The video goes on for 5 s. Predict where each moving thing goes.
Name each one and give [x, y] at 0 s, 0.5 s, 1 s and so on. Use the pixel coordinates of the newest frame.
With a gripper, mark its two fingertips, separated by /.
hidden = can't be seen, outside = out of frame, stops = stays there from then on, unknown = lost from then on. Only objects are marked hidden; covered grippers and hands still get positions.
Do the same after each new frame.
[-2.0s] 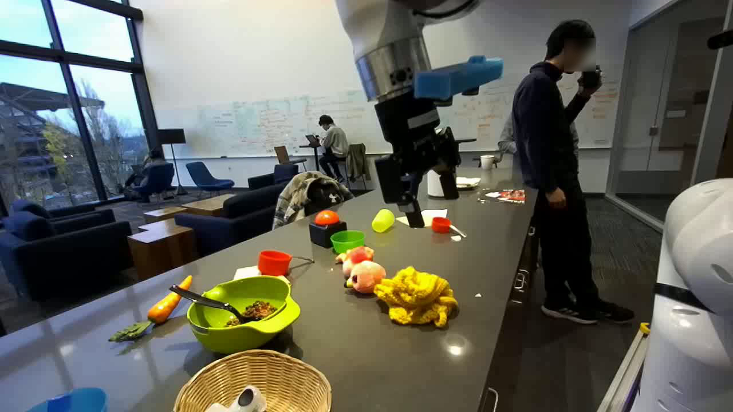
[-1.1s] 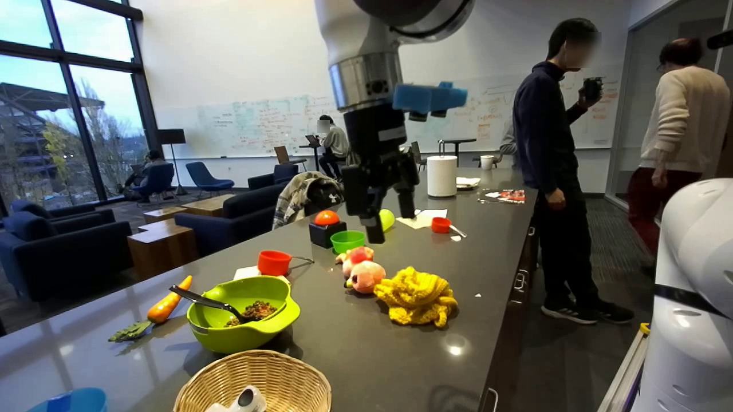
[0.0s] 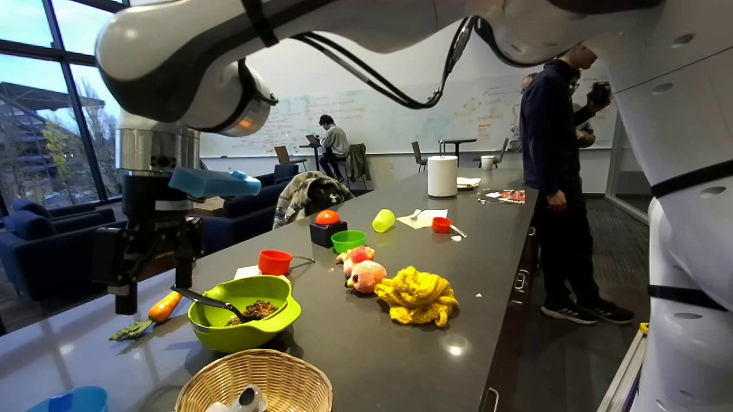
gripper: [183, 288]/[131, 311] [179, 287]/[127, 310] [159, 284]/[113, 314] [148, 274]/[108, 307] [168, 235]/[134, 265] [186, 248]/[155, 279] [187, 257]/[156, 288] [192, 265]/[162, 296] [189, 274]/[156, 305] [195, 281]/[163, 311] [189, 290]/[165, 313]

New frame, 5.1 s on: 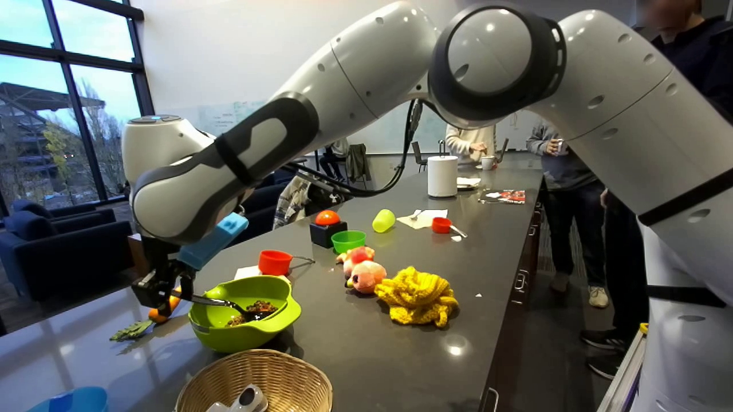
black slotted spoon: [218, 303] [217, 304] [216, 304] [215, 304] [208, 304] [202, 304] [203, 304] [208, 303] [208, 303] [217, 302] [215, 297]
gripper: [187, 292]/[166, 313] [181, 300]/[177, 304] [181, 300]/[181, 301] [175, 298]/[174, 298] [165, 294]/[165, 295] [164, 292]/[163, 293] [173, 285]/[156, 299] [182, 280]/[149, 308] [184, 282]/[152, 310] [179, 294]/[156, 315] [165, 306]/[161, 309]

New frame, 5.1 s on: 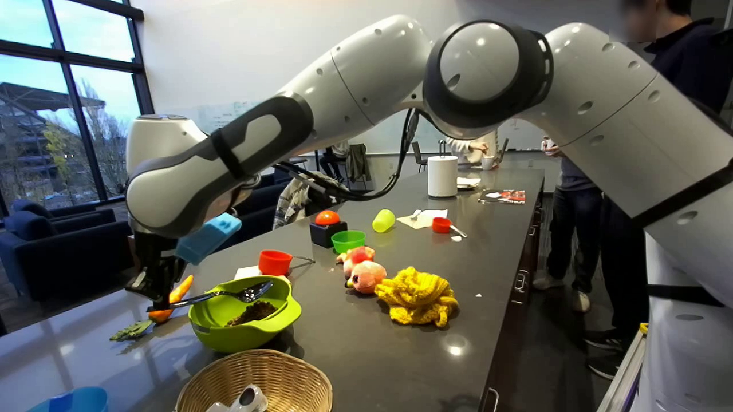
black slotted spoon: [214, 296] [210, 300] [206, 301] [198, 302] [191, 306] [200, 311] stops
gripper: [163, 306]/[162, 307] [157, 302]/[157, 303] [165, 298]/[154, 307] [175, 292]/[147, 316] [169, 291]/[135, 318] [162, 280]/[125, 302] [165, 269]/[134, 287] [157, 268]/[131, 281] [158, 262]/[143, 277] [150, 277]/[136, 298] [162, 274]/[151, 295]

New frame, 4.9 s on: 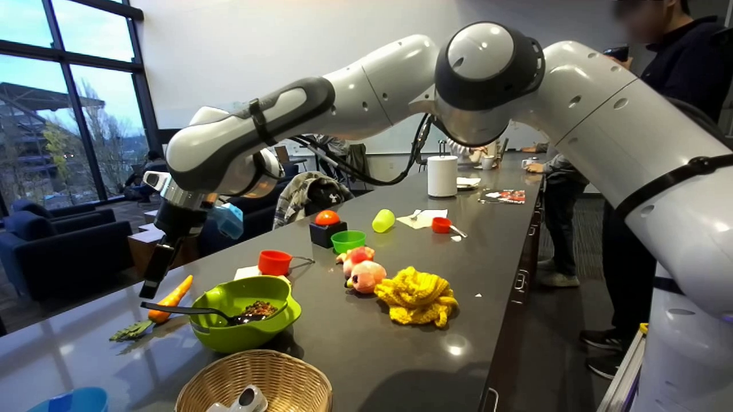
gripper: [160, 275]/[148, 296] [168, 276]/[156, 296] [166, 280]/[152, 300] [162, 306]/[147, 329] [151, 318]/[136, 341] [143, 307]/[126, 333] [153, 273]/[136, 295] [168, 275]/[153, 297] [165, 286]/[151, 309] [174, 299]/[161, 322] [167, 306]/[154, 330]

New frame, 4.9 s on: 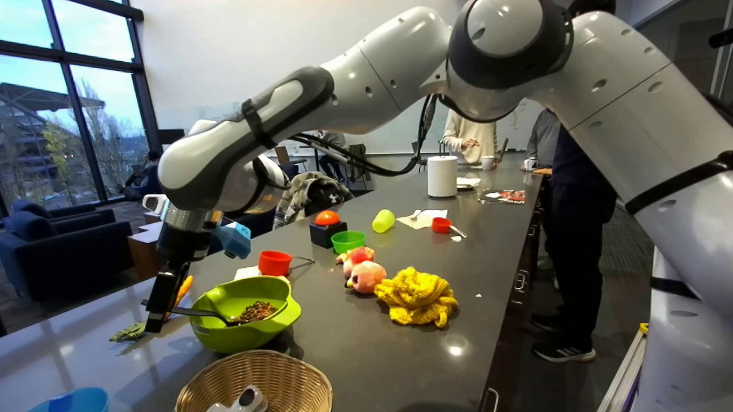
black slotted spoon: [197, 314] [197, 314] [198, 315] [196, 317] [196, 314] [196, 312] [196, 312] [199, 307] [207, 290] [205, 276] [182, 266]
gripper: [168, 305]/[155, 329] [157, 307]/[143, 332] [154, 315]/[145, 330] [153, 323]/[150, 329] [150, 314]/[146, 320] [149, 313]/[145, 319] [149, 313]/[145, 319] [151, 313]/[147, 319] [166, 292]/[162, 297] [150, 262]/[145, 266] [124, 239]/[118, 243]

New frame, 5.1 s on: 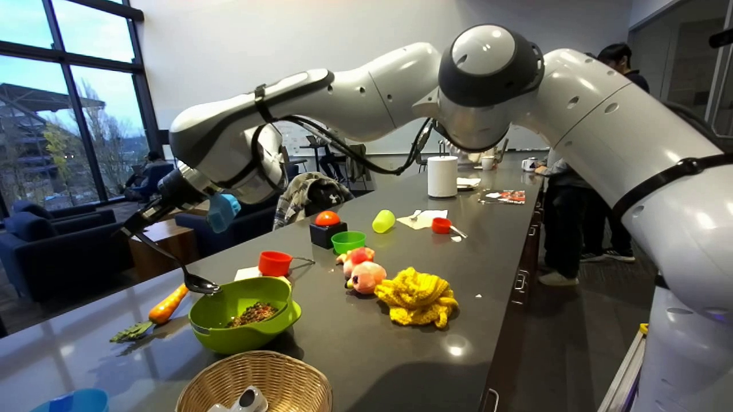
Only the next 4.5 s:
black slotted spoon: [175, 263] [185, 242] [194, 236] [195, 235] [194, 241] [207, 261] [220, 282] [237, 289] [248, 295] [252, 298]
large lime green bowl: [243, 315] [242, 315] [242, 315] [242, 315] [242, 315] [242, 315] [242, 315] [253, 309] [259, 305] [260, 304]
gripper: [125, 234]/[118, 238] [145, 210]/[139, 213] [145, 190]/[138, 194] [155, 202]/[149, 207] [144, 197]/[137, 200] [174, 224]/[168, 227] [183, 248]/[177, 251] [198, 265]/[194, 269] [195, 276]/[192, 282] [199, 289]/[199, 296]

